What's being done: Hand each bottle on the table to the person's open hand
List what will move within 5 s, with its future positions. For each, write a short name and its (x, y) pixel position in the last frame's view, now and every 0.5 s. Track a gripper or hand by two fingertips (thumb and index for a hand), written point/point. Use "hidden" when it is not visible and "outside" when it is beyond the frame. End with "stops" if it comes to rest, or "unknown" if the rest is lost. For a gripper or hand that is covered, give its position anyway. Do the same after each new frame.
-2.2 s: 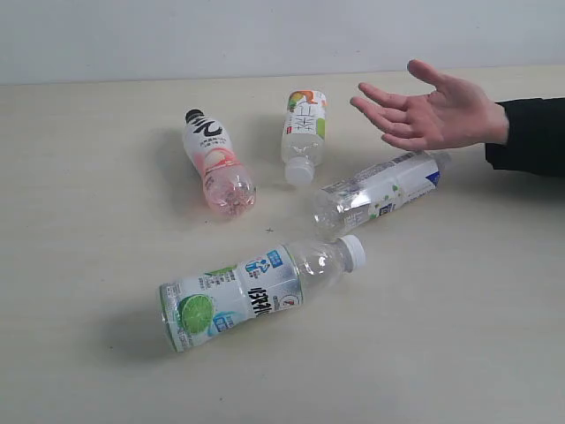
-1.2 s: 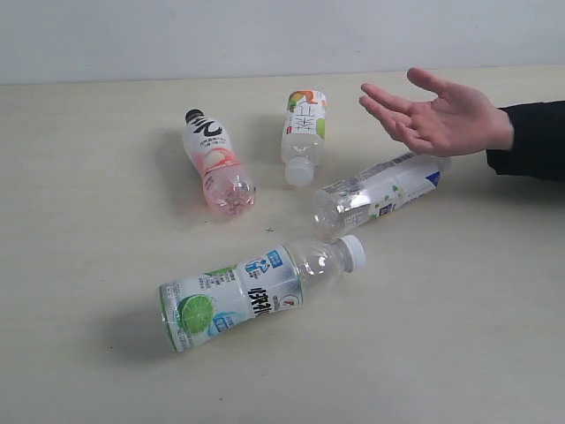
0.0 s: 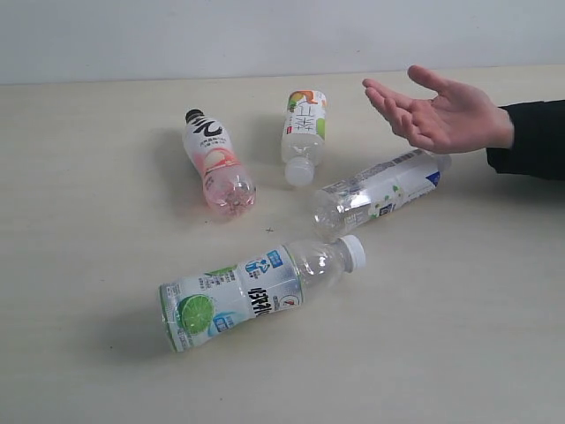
lime-label bottle: (259, 292) (259, 292) (259, 292) (259, 292) (259, 292) (258, 291) (257, 275) (259, 242) (289, 204) (411, 143) (438, 129)
black robot gripper: outside outside outside (374, 281)/(347, 238) (279, 314)/(267, 258) (254, 337)/(237, 275) (239, 316)/(230, 261) (225, 274)/(227, 220) (236, 222)/(241, 170) (354, 141)/(392, 95) (383, 120)/(435, 84)

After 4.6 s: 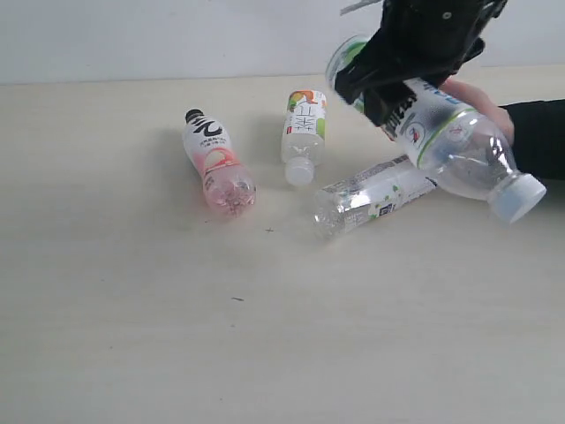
lime-label bottle: (436, 129) (439, 130) (441, 130) (444, 131) (466, 95) (488, 60) (510, 25) hidden hidden hidden hidden
black robot gripper: (377, 122)/(426, 78) (385, 119)/(438, 85) (392, 116)/(450, 93) (400, 113)/(463, 101) outside outside outside outside outside outside outside
person's hand: (411, 70)/(366, 81) (416, 72)/(368, 86) (420, 75)/(370, 91) (424, 78)/(372, 96) (443, 53)/(394, 68) (462, 28)/(416, 39) (481, 4)/(439, 11) outside outside outside outside

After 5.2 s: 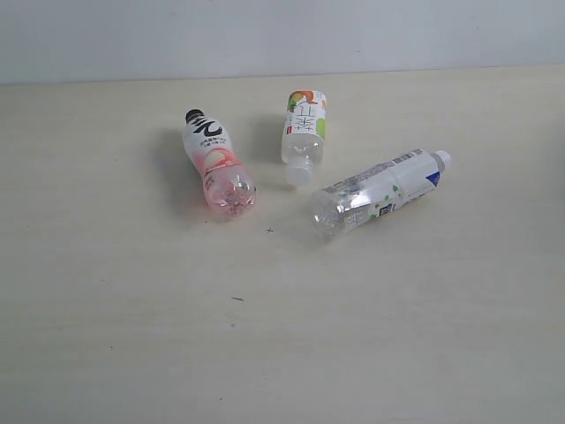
black robot gripper: outside outside outside outside outside (291, 87)/(339, 62) (230, 125)/(280, 108) (222, 140)/(272, 117) (203, 154)/(252, 129) (202, 171)/(250, 147) (203, 177)/(249, 153)
person's hand: outside outside outside (426, 29)/(374, 54) (404, 64)/(350, 91) (402, 62)/(350, 69) (403, 64)/(351, 68) (403, 63)/(351, 70) (403, 64)/(353, 73) stops

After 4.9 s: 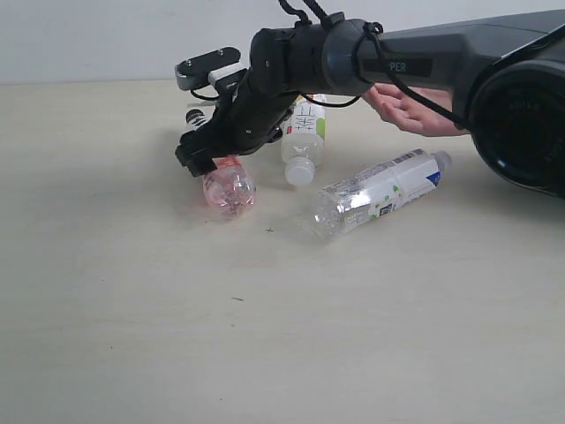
pink bottle with black cap: (219, 164) (222, 163) (212, 117) (225, 104) (359, 42) (472, 82) (462, 90) (453, 91) (451, 93) (448, 95) hidden
black robot gripper: (201, 175)/(248, 151) (209, 184)/(251, 163) (199, 137)/(246, 117) (209, 125)/(264, 97) (322, 49)/(398, 23) (443, 99)/(513, 77) (433, 107)/(496, 93) (440, 85)/(502, 72) (458, 59)/(520, 46) (477, 34)/(539, 21) outside
person's hand: (403, 64)/(353, 74) (403, 64)/(353, 73) (402, 65)/(352, 72) (402, 64)/(352, 75) (402, 65)/(351, 77) (401, 67)/(351, 81) (400, 77)/(353, 88) (407, 67)/(361, 83) (417, 52)/(369, 74) (426, 36)/(378, 64) outside

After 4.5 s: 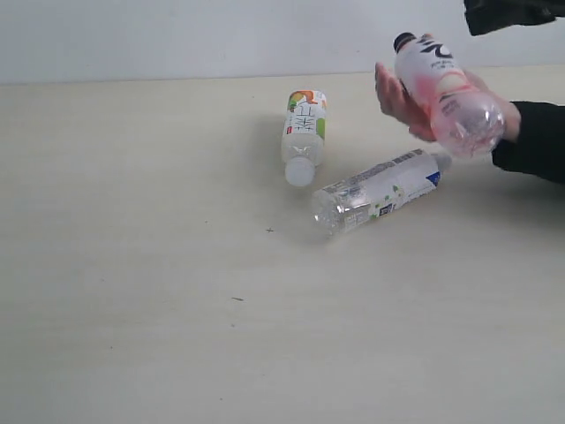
person's hand: (426, 36)/(378, 64) outside outside outside outside outside outside outside (460, 9)/(406, 12) (442, 32)/(387, 43) (423, 54)/(368, 74)

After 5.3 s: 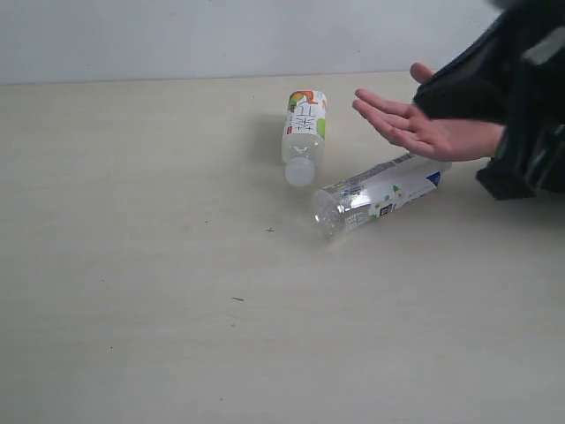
clear bottle with white and blue label: (380, 192) (380, 192) (380, 192) (383, 193) (382, 193) (384, 198) (372, 194) (357, 187) (341, 179) (427, 133) (454, 117)
black robot gripper: (486, 181)/(418, 102) (433, 202)/(386, 138) (380, 224)/(353, 174) (357, 239)/(340, 190) (344, 245)/(335, 197) (340, 247)/(334, 199) (326, 241)/(319, 189) (309, 233)/(301, 175) (291, 224)/(282, 161) (379, 113)/(420, 75) (404, 74)/(463, 48)
person's hand: (412, 68)/(357, 92) (413, 68)/(358, 89) (413, 69)/(360, 87) (413, 69)/(360, 85) (413, 67)/(360, 81) (417, 59)/(366, 67) outside outside outside (408, 71)/(358, 88) (410, 72)/(359, 89)

